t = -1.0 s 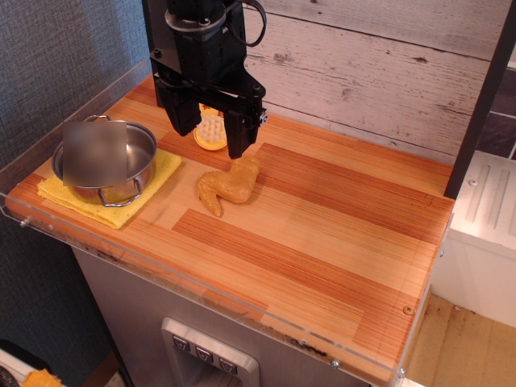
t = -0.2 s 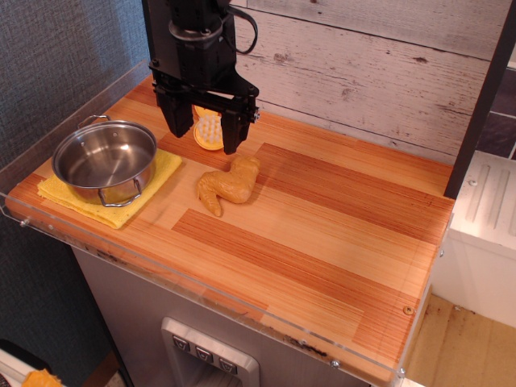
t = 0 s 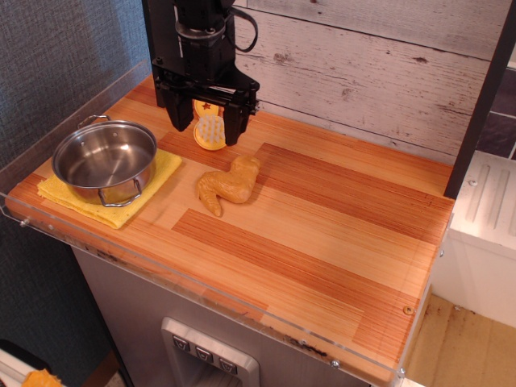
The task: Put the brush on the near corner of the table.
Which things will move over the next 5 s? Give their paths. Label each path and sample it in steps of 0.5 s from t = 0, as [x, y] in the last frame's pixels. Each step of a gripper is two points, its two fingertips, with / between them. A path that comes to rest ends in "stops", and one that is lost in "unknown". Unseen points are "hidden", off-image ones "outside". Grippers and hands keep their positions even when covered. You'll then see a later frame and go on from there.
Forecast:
yellow brush: [209, 124] [210, 124] [207, 121] [208, 123] [243, 83] [311, 161] [364, 252] [365, 271] [361, 276] [363, 273] [365, 272]
black robot gripper: [182, 128]/[231, 143] [180, 125]/[228, 135] [182, 143]/[229, 148] [185, 146]/[226, 151] [215, 102]/[261, 113] [274, 180]/[326, 206] [325, 266]/[374, 304] [320, 285]/[370, 324] [308, 292]/[360, 334] [248, 195]/[306, 228] [179, 131]/[239, 156]

